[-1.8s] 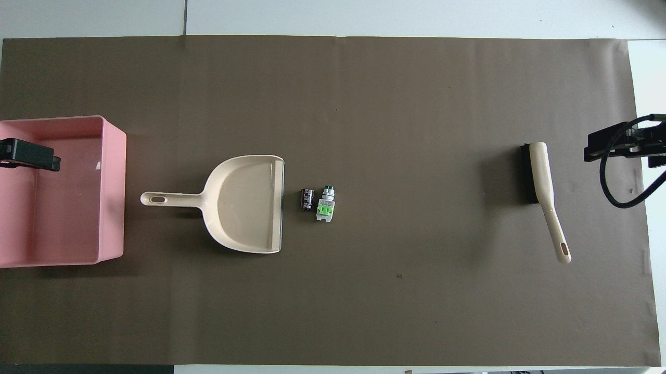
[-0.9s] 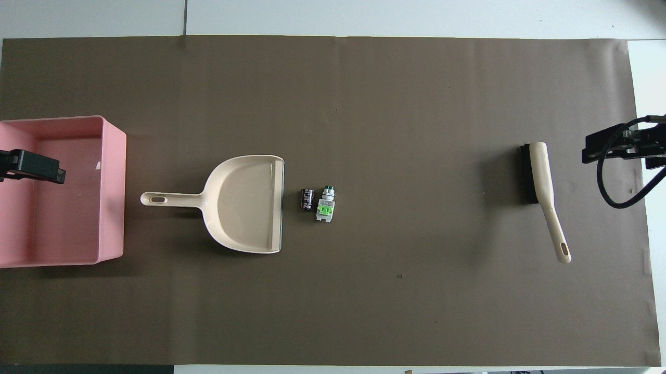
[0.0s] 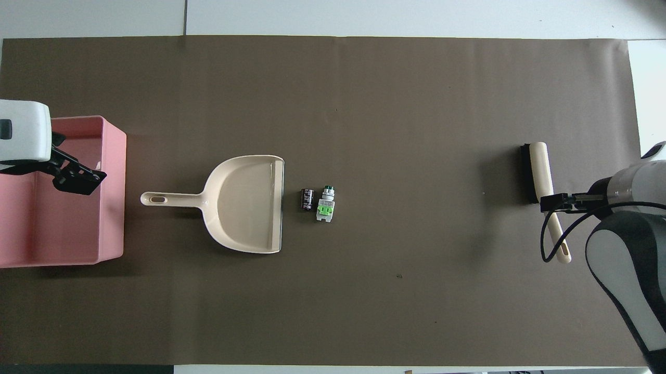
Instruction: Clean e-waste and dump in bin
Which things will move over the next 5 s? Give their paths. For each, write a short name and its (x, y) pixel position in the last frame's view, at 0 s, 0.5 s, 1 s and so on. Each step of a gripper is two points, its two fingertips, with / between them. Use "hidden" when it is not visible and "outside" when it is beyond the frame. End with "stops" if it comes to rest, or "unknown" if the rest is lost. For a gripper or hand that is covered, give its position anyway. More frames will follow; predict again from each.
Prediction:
beige hand brush with black bristles: (544, 198) (544, 198) (544, 198) (545, 198) (546, 198) (531, 187) (463, 198) (404, 214) (366, 230) (334, 237) (282, 245)
white and green push-button switch: (326, 205) (326, 205) (326, 205) (326, 205) (326, 205) (326, 205) (326, 205) (326, 205) (325, 205) (315, 207) (265, 212)
robot's left gripper: (96, 175)/(58, 139) (130, 202)/(117, 159) (155, 216)/(151, 176) (179, 215)/(175, 178) (185, 215)/(180, 182) (187, 203)/(185, 190) (174, 200)/(171, 187) (181, 201)/(181, 187) (186, 198)/(186, 185) (191, 201)/(192, 187) (190, 202)/(191, 188)
robot's right gripper: (588, 206)/(544, 205) (582, 215)/(542, 214) (573, 220)/(535, 218) (567, 221)/(535, 219) (554, 220)/(543, 220) (545, 210)/(534, 210) (472, 218)/(460, 219) (404, 239)/(393, 240) (378, 252)/(367, 253) (349, 254)/(338, 256) (287, 269)/(277, 270)

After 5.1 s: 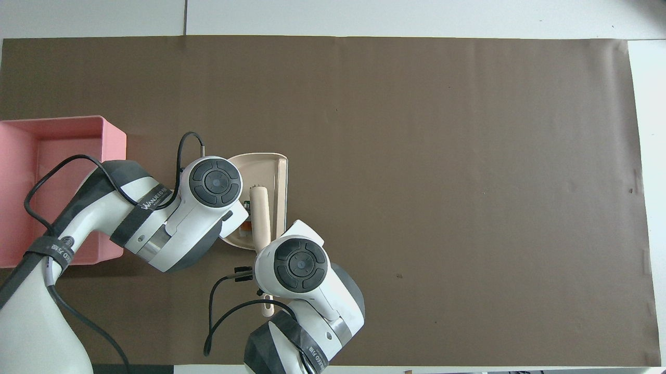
beige dustpan: (230, 202) (223, 197) (207, 190) (137, 176) (51, 164) (10, 166) (5, 176) (8, 181) (5, 187) (4, 189) (38, 192)
beige hand brush with black bristles: (263, 248) (263, 236) (335, 221) (462, 186) (530, 190) (542, 198) (541, 202) stops
small black capacitor: hidden (224, 180) (205, 174) (136, 162) (50, 151) hidden hidden (98, 205) hidden hidden hidden
white and green push-button switch: (247, 214) hidden (216, 208) (153, 198) (69, 189) (9, 192) hidden hidden (69, 214) (73, 219) hidden
robot's left gripper: (189, 202)/(191, 188) (184, 197)/(185, 184) (166, 191)/(167, 178) (96, 187)/(95, 171) outside outside outside outside outside outside outside
robot's right gripper: (271, 270)/(260, 271) (258, 264)/(247, 265) (323, 262)/(310, 262) (482, 205)/(469, 205) (549, 215)/(538, 215) (552, 222)/(542, 222) (551, 225)/(540, 226) (555, 225)/(538, 226) (573, 205)/(534, 209) (560, 162)/(514, 165) (646, 160)/(589, 153)

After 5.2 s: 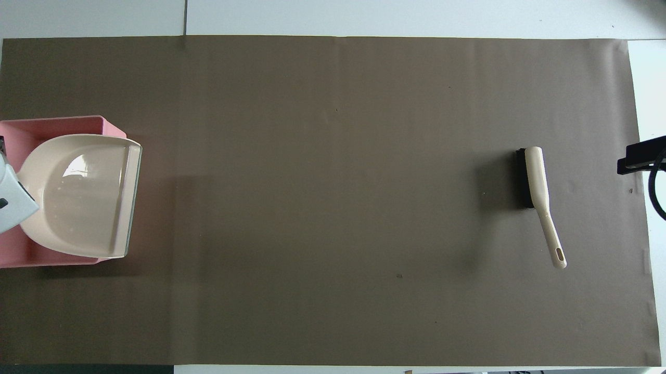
beige dustpan: (60, 193) (168, 201) (203, 201) (212, 204) stops
robot's left gripper: outside (112, 200)/(114, 184) (154, 201)/(155, 186) (167, 204)/(168, 190) (172, 206)/(173, 193) (170, 215)/(171, 181) (134, 224)/(105, 192) (115, 207)/(71, 191) (77, 176)/(24, 170) (42, 162)/outside (38, 166)/outside
robot's right gripper: outside/(624, 166) outside/(620, 166) (663, 166)/(601, 161) (658, 161)/(597, 156) (658, 161)/(597, 156) (658, 161)/(597, 156) (652, 161)/(591, 156) (654, 161)/(593, 156) stops

